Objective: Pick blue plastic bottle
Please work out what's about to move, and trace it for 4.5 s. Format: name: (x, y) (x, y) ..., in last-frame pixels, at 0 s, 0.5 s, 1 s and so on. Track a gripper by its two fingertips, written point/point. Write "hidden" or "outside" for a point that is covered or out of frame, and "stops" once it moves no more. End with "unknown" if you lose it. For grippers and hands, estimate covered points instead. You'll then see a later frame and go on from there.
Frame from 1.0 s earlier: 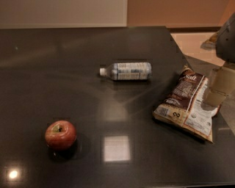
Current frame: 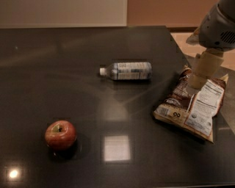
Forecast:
blue plastic bottle: (127, 71) (127, 71) (127, 71) (127, 71) (127, 71) (127, 72) (127, 70) (127, 65) (126, 55) (120, 41)
robot gripper: (191, 92)/(187, 42) (165, 79)/(163, 38) (144, 77)/(143, 40) (135, 79)/(134, 46) (128, 85)/(127, 55) (123, 86)/(123, 62) (123, 81)/(122, 62) (123, 75)/(122, 57) (122, 66)/(121, 48) (117, 53)/(116, 34)

